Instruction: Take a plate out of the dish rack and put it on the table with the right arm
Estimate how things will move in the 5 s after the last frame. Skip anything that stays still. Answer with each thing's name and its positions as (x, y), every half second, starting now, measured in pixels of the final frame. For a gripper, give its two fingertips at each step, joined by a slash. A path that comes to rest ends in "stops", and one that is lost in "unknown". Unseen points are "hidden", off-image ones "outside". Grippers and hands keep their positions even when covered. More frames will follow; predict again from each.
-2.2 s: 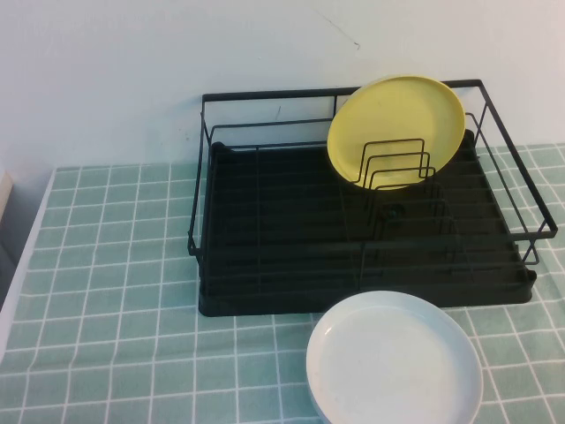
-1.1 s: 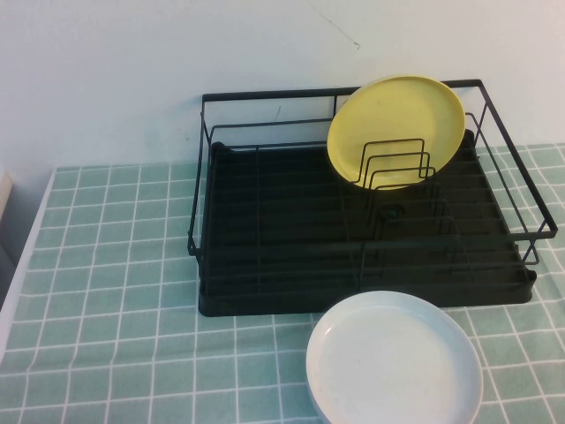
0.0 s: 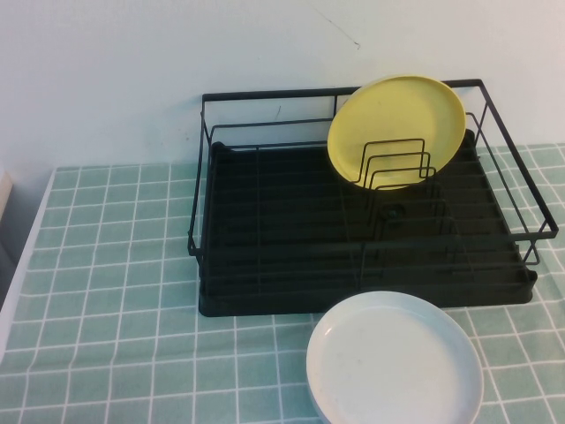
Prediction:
yellow plate: (395, 132) (395, 132) (395, 132) (395, 132) (395, 132) (395, 132) (386, 114) (371, 85) (366, 0) (455, 116) (456, 315)
robot's right gripper: outside outside outside (552, 30)/(552, 30) (482, 77)/(496, 53) (426, 107)/(446, 76) (425, 92)/(430, 86) (430, 49)/(432, 48) outside (542, 64)/(544, 63) (541, 257)/(543, 256)

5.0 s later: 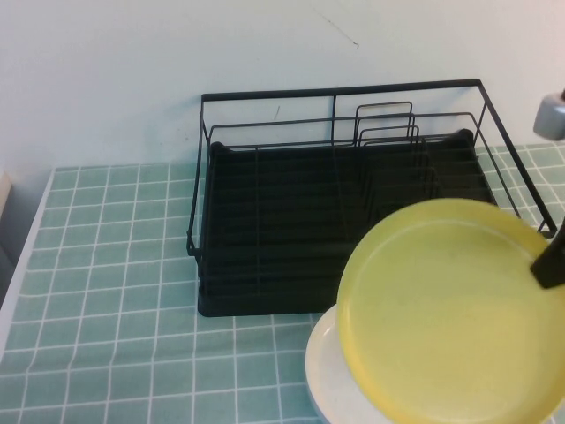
yellow plate: (456, 315) (435, 332) (413, 349) (395, 362) stops
robot's right gripper: (541, 257)/(543, 256) (502, 349)/(504, 349) (479, 340)/(480, 340) (465, 330)/(485, 330) (519, 287)/(523, 286) outside outside outside outside outside outside

